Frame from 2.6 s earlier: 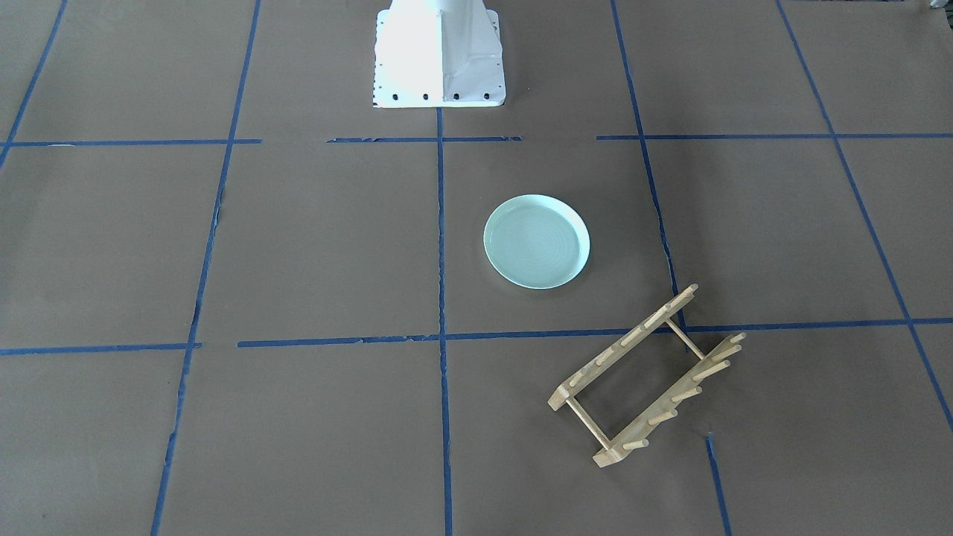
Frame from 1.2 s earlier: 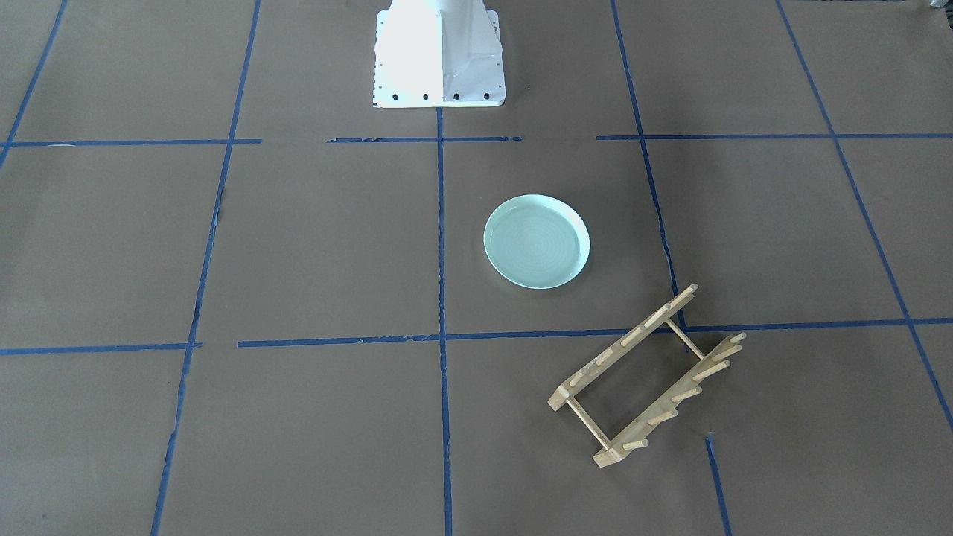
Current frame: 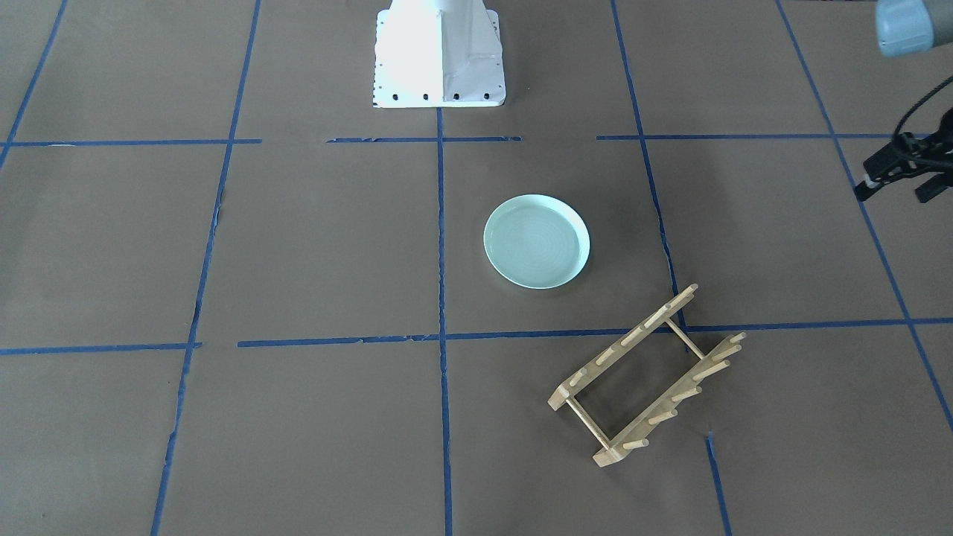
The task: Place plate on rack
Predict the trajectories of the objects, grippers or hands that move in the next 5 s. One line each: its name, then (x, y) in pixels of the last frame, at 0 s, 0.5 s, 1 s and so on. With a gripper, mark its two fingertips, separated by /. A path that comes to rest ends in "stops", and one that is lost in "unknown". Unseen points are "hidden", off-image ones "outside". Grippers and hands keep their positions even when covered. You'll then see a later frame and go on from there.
pale green plate: (536, 241) (536, 241) (536, 241) (536, 241) (538, 241) (540, 240) (565, 245) (606, 254) (650, 273) (705, 349) (703, 372)
robot's left gripper: (798, 203)/(746, 206) (598, 206)/(547, 215) (529, 222)/(482, 234) (512, 235)/(468, 248) (510, 249)/(472, 259) (500, 254)/(483, 258) (492, 257)/(490, 258) (536, 262)/(534, 262) (640, 264)/(638, 265) (703, 325)/(703, 325) (736, 369)/(737, 368)

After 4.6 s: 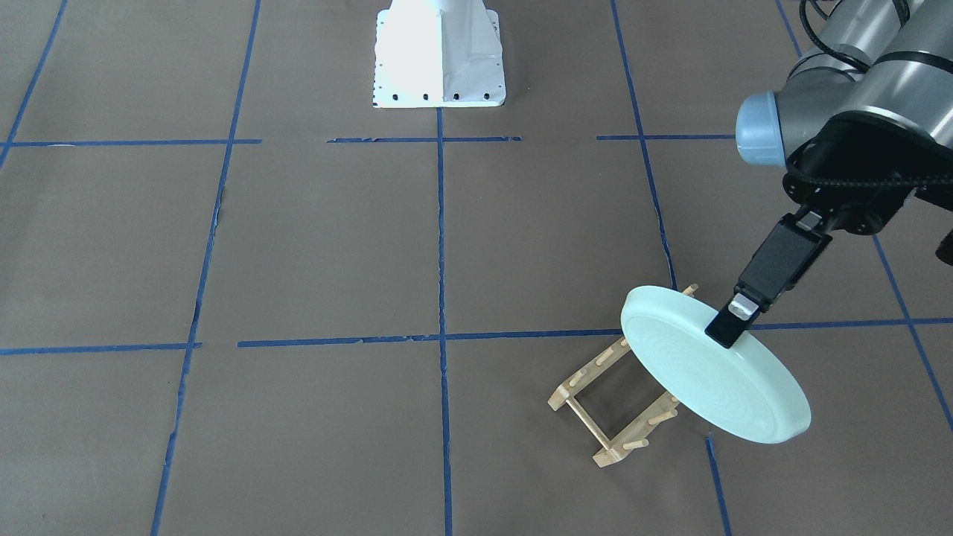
pale green plate: (716, 365) (699, 373) (682, 381) (670, 382) (660, 384) (651, 385) (642, 385) (635, 385) (632, 385) (629, 390) (625, 396)
robot's left gripper: (716, 340)/(715, 340) (731, 370)/(732, 369) (689, 358)/(689, 358) (671, 360)/(670, 360) (666, 371)/(666, 371) (649, 372)/(649, 372) (636, 373)/(636, 373) (626, 371)/(626, 371) (625, 373)/(621, 372) (645, 364)/(631, 357) (755, 337)/(735, 325)

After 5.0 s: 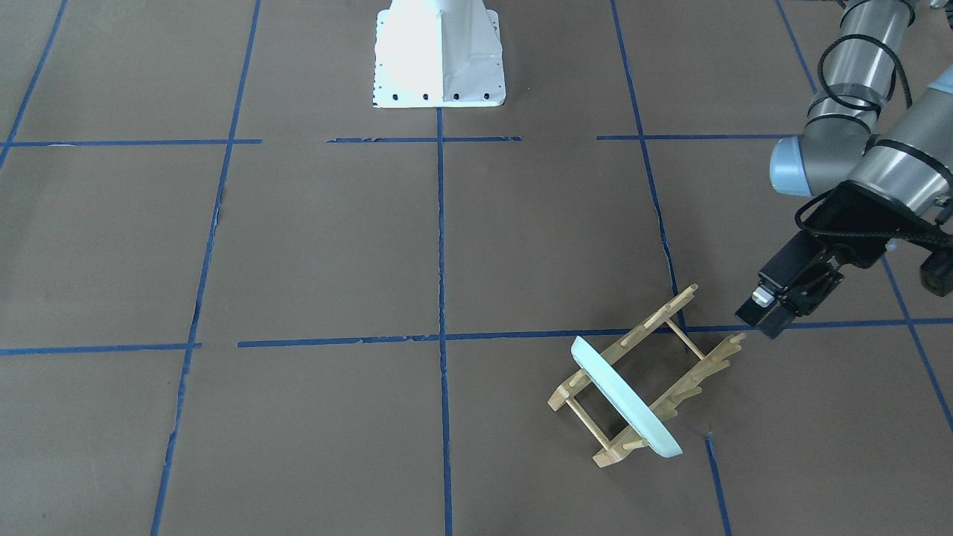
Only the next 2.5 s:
robot's left gripper: (759, 337)/(738, 324) (923, 314)/(870, 301) outside/(930, 262) outside outside outside

